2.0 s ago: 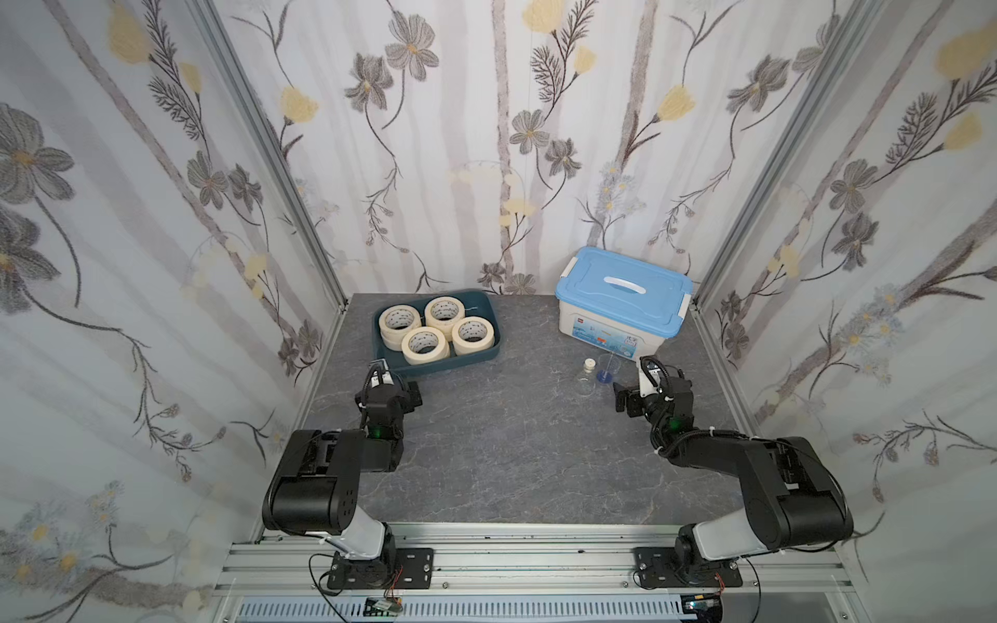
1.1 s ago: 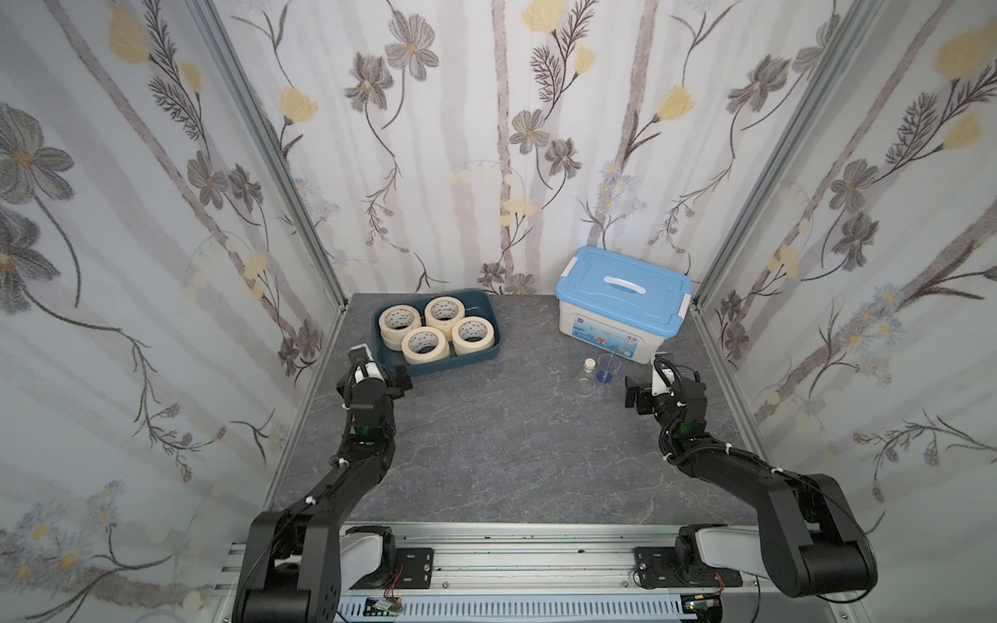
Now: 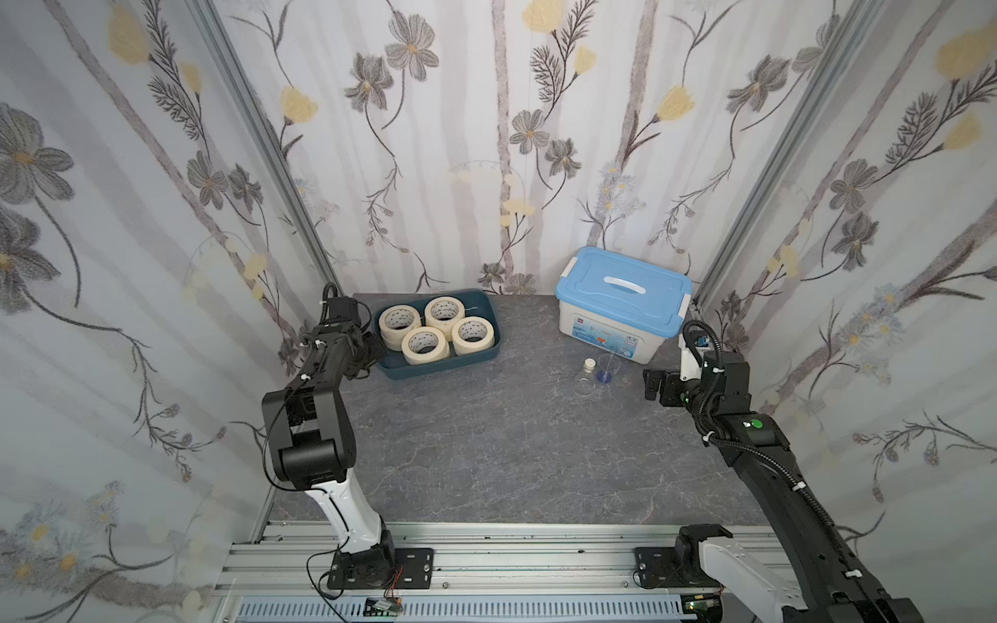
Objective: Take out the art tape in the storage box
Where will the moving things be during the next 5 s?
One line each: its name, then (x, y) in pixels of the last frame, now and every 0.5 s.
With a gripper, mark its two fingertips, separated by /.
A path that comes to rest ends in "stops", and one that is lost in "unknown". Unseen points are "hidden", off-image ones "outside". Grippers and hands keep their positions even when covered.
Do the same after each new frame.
teal storage tray: (436, 333) (436, 333) (436, 332) (463, 340) (490, 347) (502, 349) stops
cream tape roll: (424, 343) (424, 343) (427, 341) (450, 350) (475, 356) (486, 358) (488, 358) (488, 358) (488, 358) (488, 357) (486, 348)
cream tape roll: (427, 352) (427, 352) (430, 350) (453, 358) (477, 363) (489, 366) stops
cream tape roll: (472, 333) (472, 333) (472, 327) (498, 341) (526, 354) (537, 357) stops
cream tape roll: (474, 343) (474, 343) (474, 336) (500, 350) (526, 362) (537, 364) stops
cream tape roll: (399, 321) (399, 321) (397, 322) (425, 326) (454, 329) (466, 330) stops
cream tape roll: (402, 333) (402, 333) (400, 335) (428, 338) (456, 341) (467, 342) (469, 343) (469, 343) hidden hidden hidden
cream tape roll: (444, 313) (444, 313) (441, 310) (470, 319) (500, 327) (512, 329) stops
cream tape roll: (446, 326) (446, 326) (442, 322) (470, 332) (499, 340) (511, 341) stops
robot's left gripper: (359, 368)/(380, 354) (375, 364)/(383, 359) (384, 364)/(386, 362) (406, 366)/(408, 365) (432, 367)/(434, 366) (443, 367)/(445, 366) (431, 349)/(453, 343) (455, 353)/(479, 347) (463, 359)/(481, 355) (469, 360)/(474, 359) (469, 351)/(474, 350)

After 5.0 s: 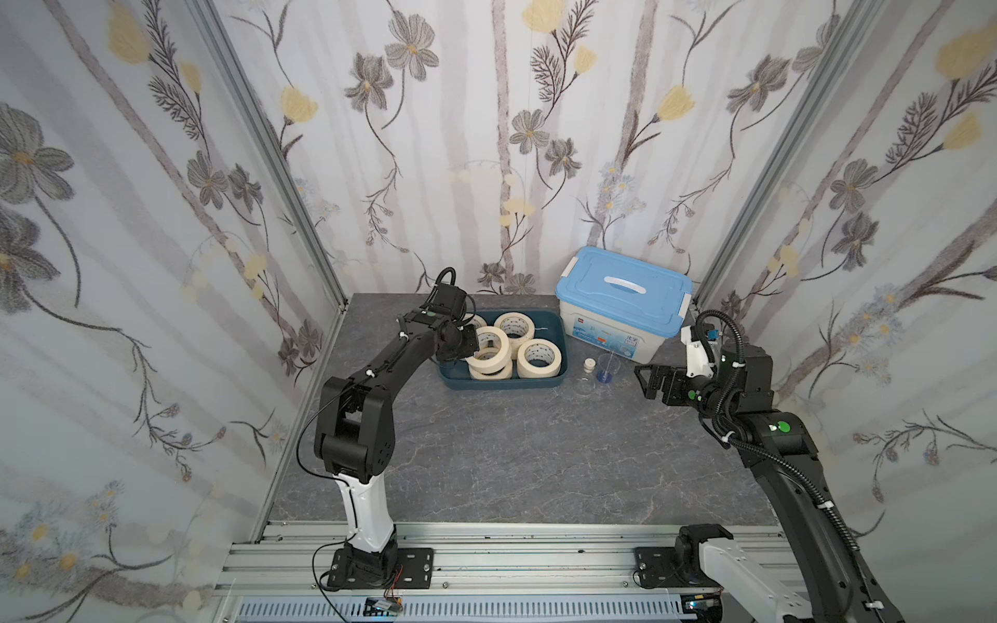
cream tape roll: (486, 347) (447, 360) (407, 381) (395, 401) (402, 403) stops
robot's left gripper: (468, 351)/(473, 350) (422, 366)/(427, 364) (377, 391)/(383, 388) (369, 412)/(375, 408) (381, 412)/(387, 408) (388, 411)/(393, 408) (383, 404)/(396, 397) (383, 379)/(409, 367) (413, 363)/(444, 352) (442, 356)/(478, 348) (458, 359)/(489, 355)

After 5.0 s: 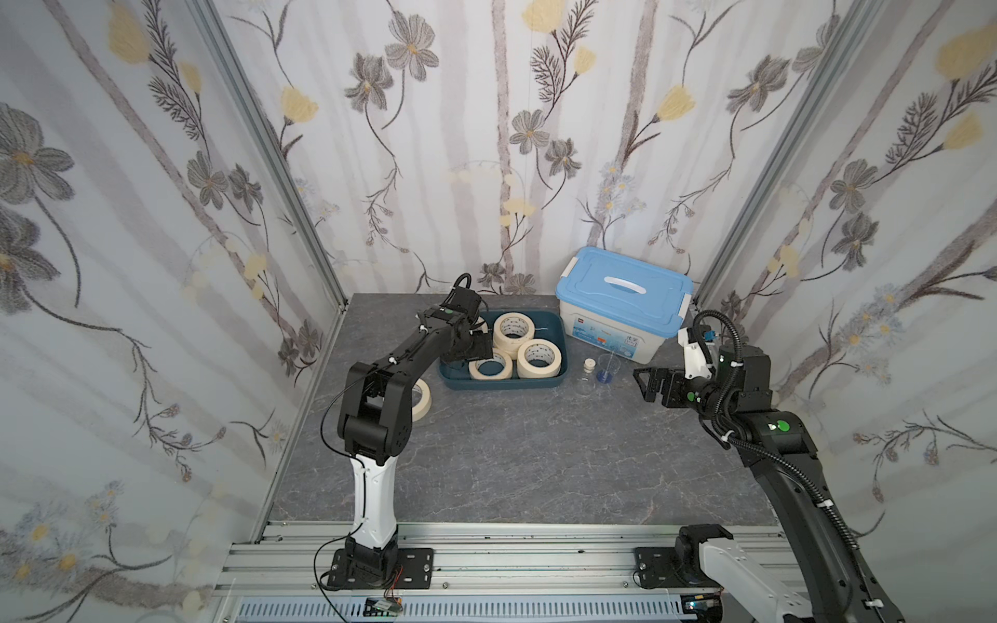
cream tape roll: (491, 366) (491, 366) (491, 366) (492, 364) (494, 358) (491, 347) (481, 352) (469, 378) (461, 404) stops
robot's left gripper: (457, 359)/(488, 354) (466, 366)/(489, 363) (471, 369)/(484, 367) (473, 367)/(480, 366) (475, 359)/(482, 358) (471, 349)/(478, 348) (461, 355)/(468, 354) (445, 380)/(453, 379) (438, 408)/(446, 406) stops

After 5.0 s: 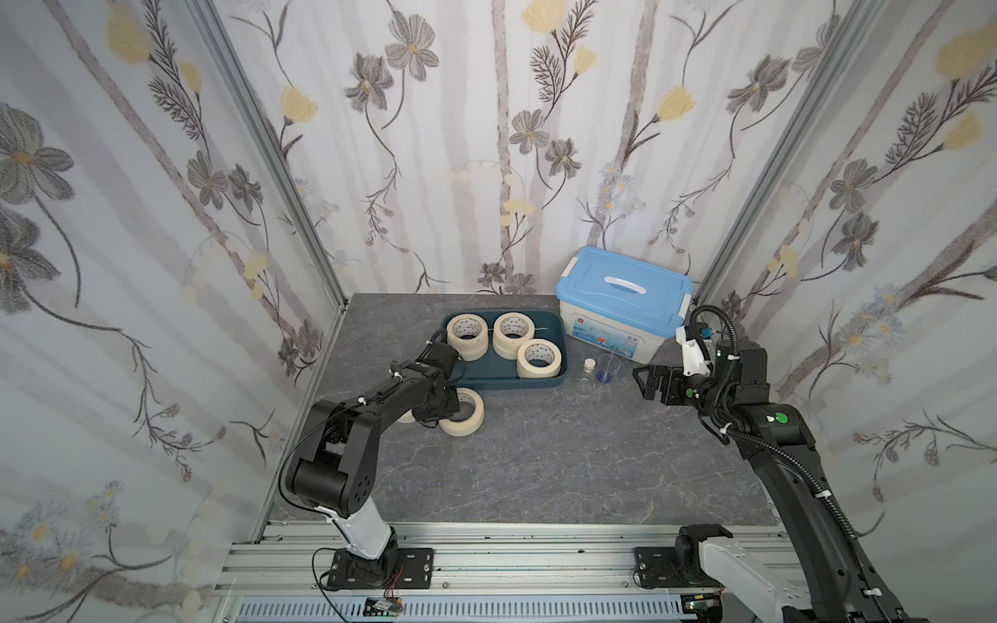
robot's left gripper: (439, 415)/(446, 413) (439, 409)/(447, 408) (437, 406)/(451, 403) (429, 396)/(450, 390) (396, 382)/(437, 371) (384, 381)/(429, 375) stops
robot's right gripper: (634, 372)/(671, 373) (634, 372)/(672, 373) (634, 373)/(671, 374) (631, 372)/(669, 373) (609, 372)/(645, 370) (561, 369)/(594, 359) (525, 362)/(551, 351) (514, 361)/(536, 352) (514, 365)/(530, 358) (521, 364)/(528, 360) (522, 357)/(529, 354)

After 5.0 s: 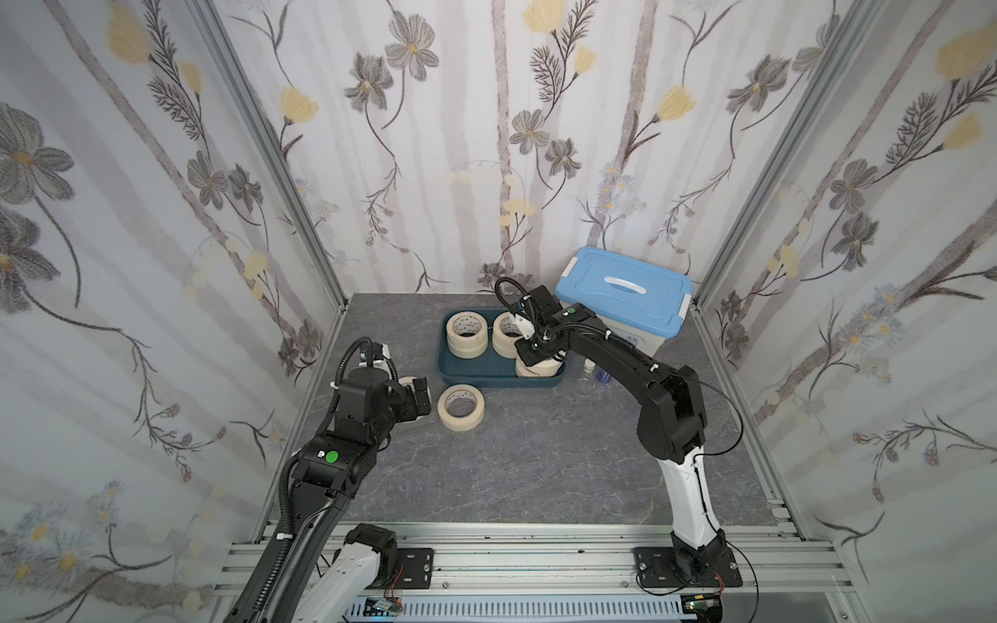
cream tape roll: (541, 350) (535, 363) (526, 380) (519, 397) (517, 408) stops
robot's right gripper: (522, 357)/(529, 353) (515, 365)/(522, 361) (508, 388)/(515, 383) (499, 405)/(506, 400) (499, 416)/(505, 411) (499, 414)/(506, 409) (499, 414)/(506, 409) (499, 416)/(507, 411) (495, 409)/(507, 401) (504, 389)/(519, 381) (513, 366)/(532, 359)

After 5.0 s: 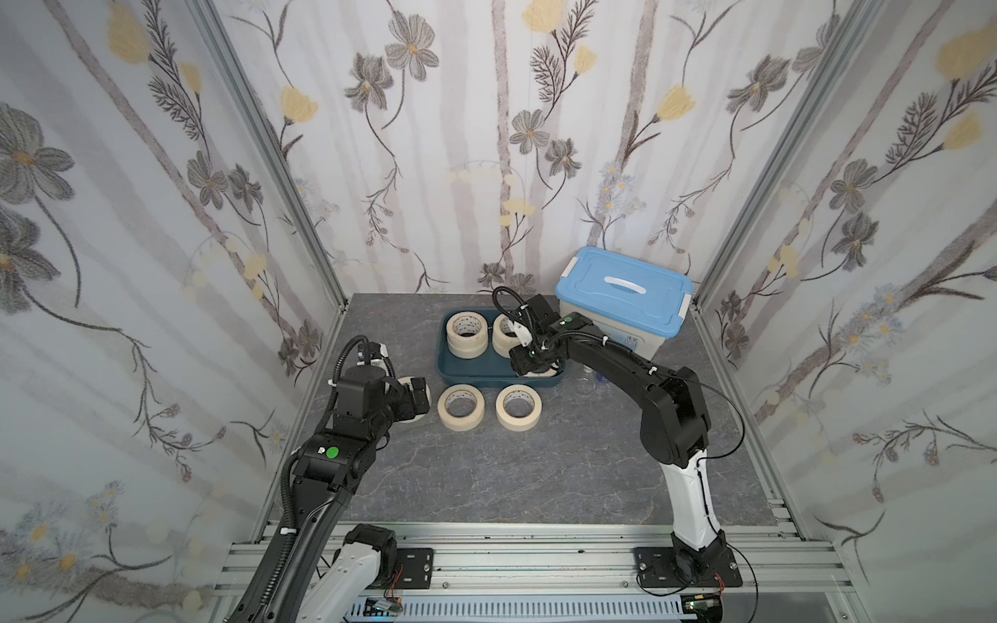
cream tape roll: (537, 364) (537, 364) (537, 364) (539, 363) (542, 358) (544, 354) (547, 354) (555, 376) (561, 394) (569, 406) (572, 410)
robot's right gripper: (513, 366)/(532, 359) (513, 364)/(531, 356) (516, 370)/(531, 364) (520, 370)/(528, 366) (522, 366)/(529, 363) (522, 357)/(529, 354) (524, 357)/(531, 353) (533, 380)/(540, 376) (539, 398)/(546, 394) (549, 410)/(556, 406) (550, 413)/(558, 410)

